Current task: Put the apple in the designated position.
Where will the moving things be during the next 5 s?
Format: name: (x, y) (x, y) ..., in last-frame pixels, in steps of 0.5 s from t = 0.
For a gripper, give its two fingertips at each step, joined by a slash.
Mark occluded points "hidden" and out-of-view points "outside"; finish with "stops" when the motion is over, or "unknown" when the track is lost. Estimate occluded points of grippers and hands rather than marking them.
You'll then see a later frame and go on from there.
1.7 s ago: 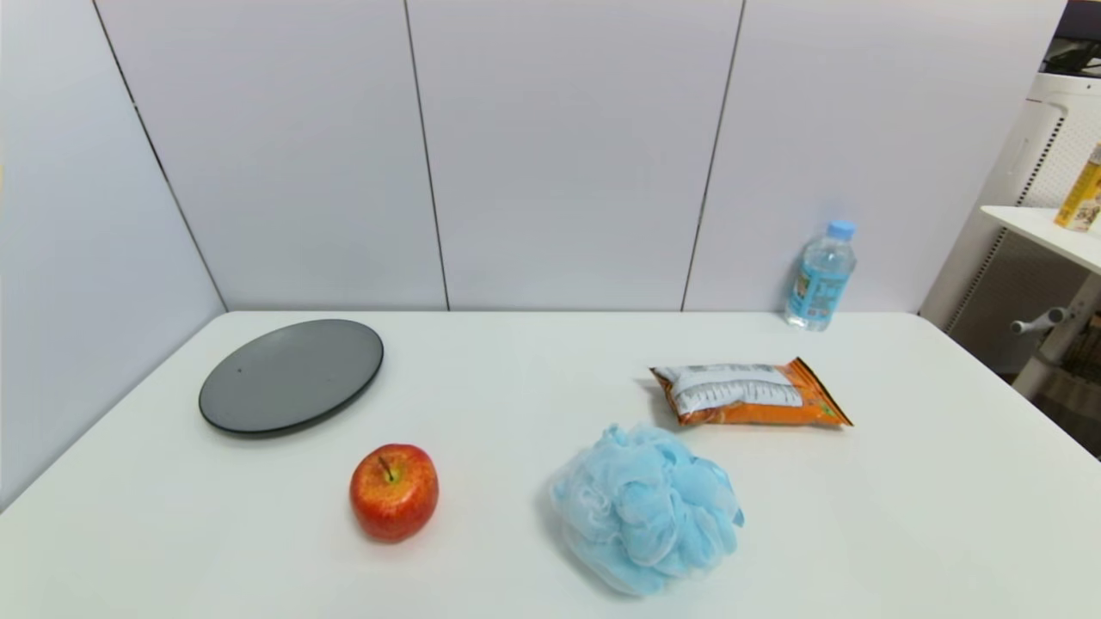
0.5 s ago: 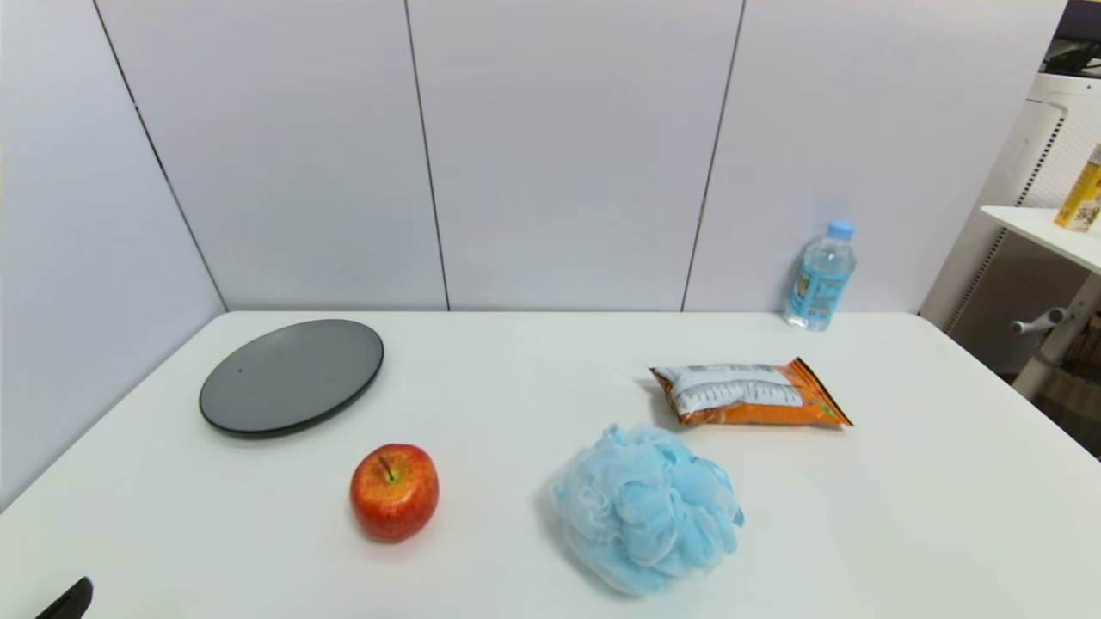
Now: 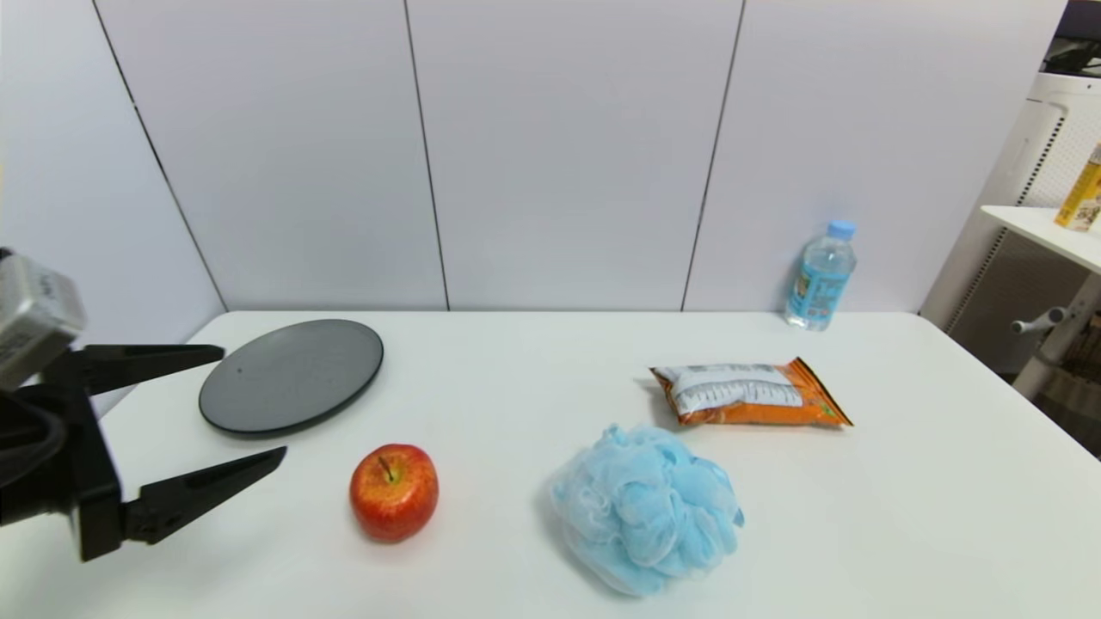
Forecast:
red apple: (394, 492) (394, 492) (394, 492) (394, 497) (394, 504) (416, 492) (436, 483) stops
robot's left gripper: (222, 350)/(283, 445) (380, 366)/(394, 455) (399, 418)/(407, 501) (401, 455)/(404, 541) (401, 484)/(405, 566) (401, 496)/(405, 544) (402, 512)/(402, 514) (396, 504)/(397, 515) (388, 478)/(393, 530) (396, 422)/(405, 487) (427, 426)/(432, 501)

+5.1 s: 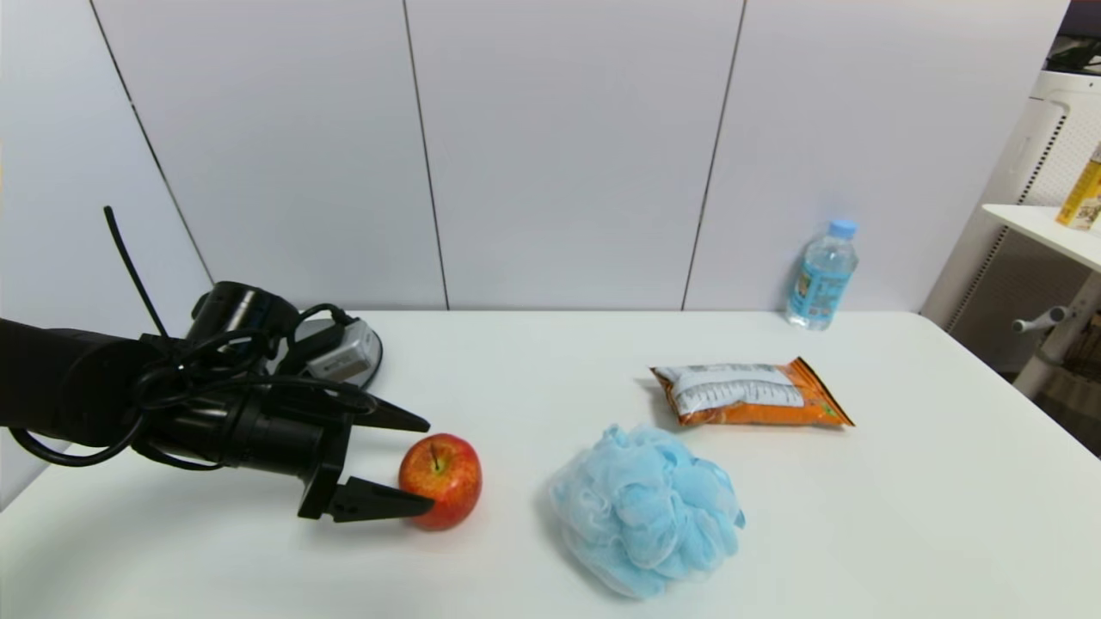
red apple: (440, 481) (440, 481) (440, 481) (440, 479) (441, 462) (461, 415) (553, 375) (615, 357) (614, 378) (612, 389) (612, 392)
robot's left gripper: (430, 427)/(435, 503) (444, 433)/(450, 510) (447, 438)/(457, 512) (451, 446)/(461, 520) (451, 452)/(459, 507) (458, 369)/(472, 418) (560, 291)/(580, 333) (621, 340)/(641, 382) (618, 357)/(639, 400) (610, 354)/(636, 403) (577, 360)/(605, 412)

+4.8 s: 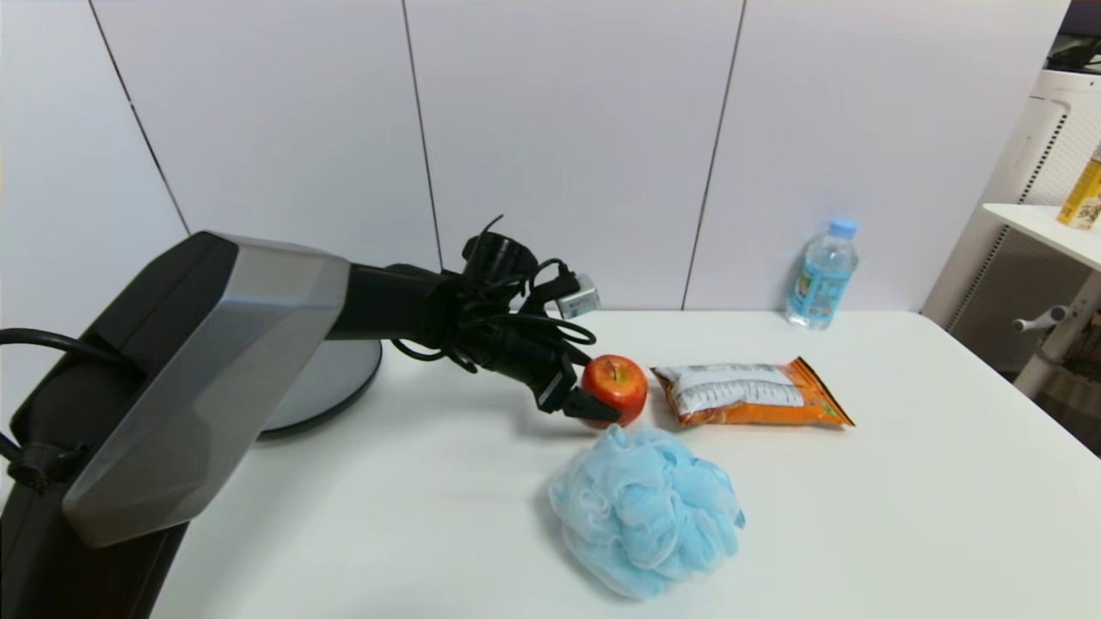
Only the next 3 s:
robot's left gripper: (598, 359)/(625, 410) (512, 363)/(543, 421) (294, 387)/(342, 458) (39, 497)/(162, 553) outside outside outside

